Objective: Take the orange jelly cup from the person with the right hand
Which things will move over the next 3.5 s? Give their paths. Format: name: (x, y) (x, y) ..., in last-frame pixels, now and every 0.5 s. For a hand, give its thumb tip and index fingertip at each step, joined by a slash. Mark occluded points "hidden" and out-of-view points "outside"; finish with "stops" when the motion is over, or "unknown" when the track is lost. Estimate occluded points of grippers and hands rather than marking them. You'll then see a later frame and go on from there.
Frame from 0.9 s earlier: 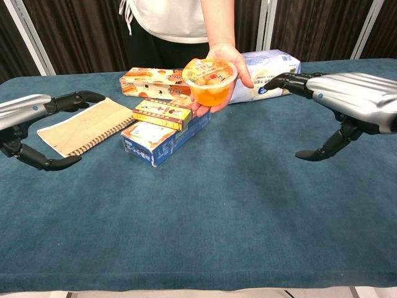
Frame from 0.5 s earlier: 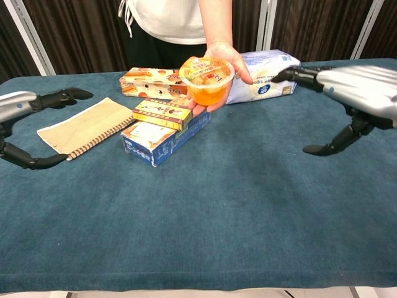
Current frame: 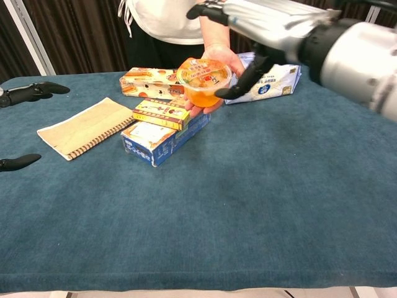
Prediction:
orange jelly cup: (204, 82) (205, 83) (206, 79) (247, 57) (330, 73) (366, 144) (372, 166) (378, 174)
left robot hand: (41, 156)/(69, 91) (33, 153)/(62, 88) (25, 151)/(55, 84) (13, 148)/(41, 80) (0, 162)/(31, 94) (0, 189)/(30, 120) (0, 192)/(23, 122) outside
right robot hand: (215, 94)/(187, 16) (200, 100)/(182, 44) (190, 98)/(180, 58) (227, 77)/(221, 36) (313, 94)/(303, 54) (352, 163)/(331, 119) (353, 180)/(320, 116) outside
human hand: (246, 80)/(205, 113) (246, 80)/(205, 113) (248, 82)/(203, 110) (253, 82)/(204, 105) (258, 81)/(210, 106) (260, 79)/(211, 106) (263, 79)/(215, 106) (267, 78)/(219, 106)

